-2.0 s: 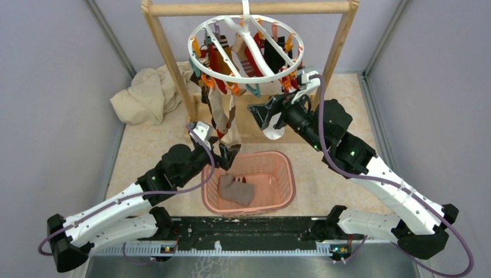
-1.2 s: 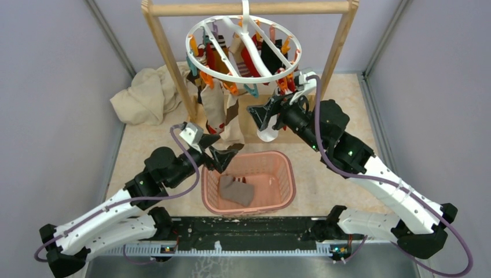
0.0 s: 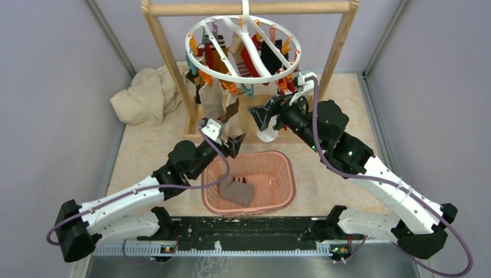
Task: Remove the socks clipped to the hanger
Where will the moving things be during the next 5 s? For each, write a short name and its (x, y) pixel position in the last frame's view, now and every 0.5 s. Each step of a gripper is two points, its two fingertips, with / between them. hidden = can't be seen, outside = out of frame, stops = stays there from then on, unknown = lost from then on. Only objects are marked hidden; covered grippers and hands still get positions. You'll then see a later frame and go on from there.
beige and brown sock: (232, 114) (236, 116) (239, 119) (239, 123) (246, 122) (242, 123) (247, 121) (249, 120) (244, 119) (242, 120) (239, 123)
white round clip hanger: (244, 51) (243, 51) (243, 51) (246, 51) (246, 51) (246, 51) (246, 51) (246, 51) (246, 51) (242, 51) (233, 51)
beige sock with red toe: (213, 105) (214, 106) (215, 107) (222, 109) (226, 111) (223, 111) (221, 110) (220, 109) (221, 108) (216, 108) (209, 108)
robot's left gripper: (228, 123)/(245, 133) (238, 126)/(241, 128) (235, 122)/(238, 123) (232, 126)/(234, 128) (230, 124)/(233, 125) (233, 121)/(247, 132) (244, 120)/(255, 128) (252, 121)/(255, 123) (245, 117)/(245, 117) (243, 123)/(243, 123) (242, 124)/(242, 124)
robot's right gripper: (250, 106)/(270, 97) (253, 107)/(273, 99) (254, 106)/(274, 98) (247, 106)/(262, 97) (239, 97)/(251, 89) (240, 96)/(253, 89) (245, 97)/(258, 89) (245, 99)/(258, 92) (244, 95)/(257, 88) (235, 92)/(248, 84) (228, 92)/(243, 83)

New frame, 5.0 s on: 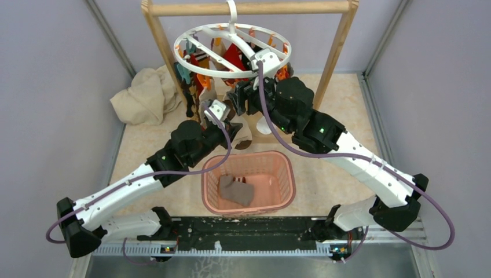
beige and brown sock: (239, 123) (238, 124) (238, 124) (234, 123) (230, 124) (226, 125) (226, 125) (231, 131) (234, 140) stops
beige sock with red toe: (209, 108) (216, 108) (217, 107) (217, 107) (217, 107) (217, 107) (216, 107) (219, 110) (226, 112) stops
robot's left gripper: (242, 124)/(242, 124) (243, 125)/(243, 125) (242, 127)/(242, 127) (240, 127)/(240, 127) (233, 129)/(233, 129) (230, 131)/(230, 131) (230, 132)/(230, 132) (231, 132)/(231, 132) stops
robot's right gripper: (227, 92)/(243, 83) (227, 90)/(244, 81) (226, 85)/(245, 75) (225, 82)/(248, 70) (226, 80)/(248, 69) (225, 79)/(248, 68) (227, 79)/(243, 71) (232, 75)/(238, 72) (232, 77)/(238, 74) (228, 90)/(242, 83) (231, 98)/(251, 88)

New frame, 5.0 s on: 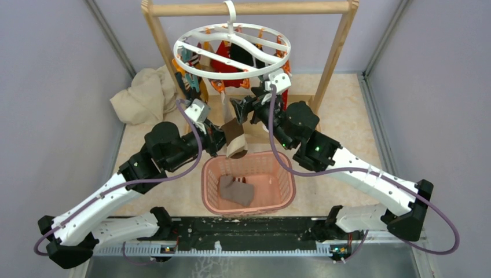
beige and brown sock: (235, 138) (242, 150) (251, 163) (259, 177) (266, 190) stops
robot's left gripper: (235, 132)/(235, 132) (243, 140)/(243, 140) (255, 159)/(255, 159) (258, 166)/(261, 170) (255, 171)/(265, 183) (249, 161)/(261, 175) (233, 160)/(246, 173) (228, 154)/(244, 167) (224, 151)/(241, 163) (228, 150)/(244, 161) (223, 146)/(241, 156)
robot's right gripper: (231, 98)/(251, 88) (248, 112)/(267, 102) (263, 117)/(282, 109) (266, 120)/(285, 112) (265, 122)/(285, 114) (262, 123)/(282, 114) (252, 142)/(273, 132) (248, 150)/(268, 139) (251, 147)/(273, 138) (248, 149)/(270, 140) (252, 146)/(273, 136)

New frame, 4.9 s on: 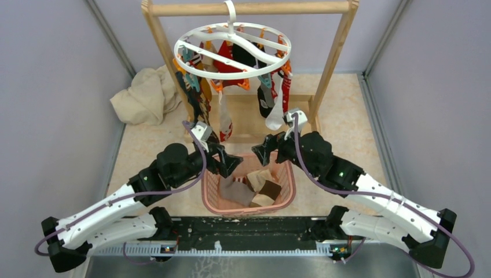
robot's left gripper: (225, 147)/(242, 158) (220, 142)/(238, 152) (223, 143)/(240, 154) (226, 143)/(243, 154) (225, 143)/(241, 154) (225, 143)/(241, 154) (225, 143)/(241, 154) (221, 141)/(236, 154) (228, 141)/(242, 155) (226, 131)/(245, 142) (228, 126)/(247, 135)

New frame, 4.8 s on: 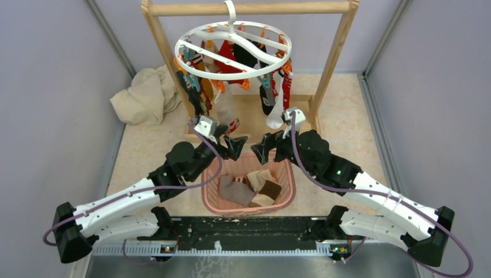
beige sock with red toe: (226, 111) (223, 108) (220, 111) (218, 110) (217, 111) (216, 110) (215, 109) (208, 111) (215, 111) (208, 109) (208, 110)
robot's left gripper: (228, 127)/(247, 136) (224, 123)/(245, 132) (215, 129)/(236, 140) (220, 127)/(241, 138) (208, 128)/(230, 139) (210, 131)/(231, 143) (215, 126)/(237, 137) (202, 125)/(225, 134) (195, 120)/(219, 126) (204, 114)/(226, 122) (215, 117)/(218, 118)

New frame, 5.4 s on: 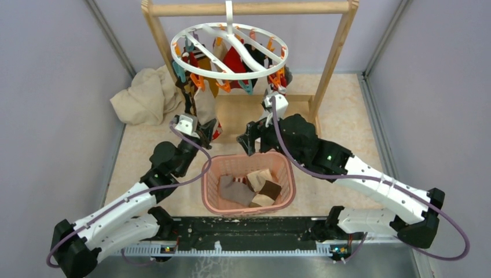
beige sock with red toe: (206, 112) (208, 111) (208, 112) (202, 111) (214, 114) (227, 117) hidden (244, 113) hidden hidden hidden
robot's left gripper: (214, 119)/(215, 119) (213, 116)/(214, 116) (215, 114)/(216, 114) (208, 117)/(209, 117) (215, 119)/(215, 120) (232, 120)/(233, 120) (237, 119)/(237, 119) stops
robot's right gripper: (238, 137)/(256, 127) (227, 126)/(242, 117) (214, 106)/(230, 99) (217, 99)/(233, 94) (227, 92)/(240, 85) (205, 106)/(217, 98) (216, 101)/(232, 93) (237, 97)/(255, 88) (229, 99)/(249, 89) (227, 91)/(247, 81) (228, 83)/(245, 75)

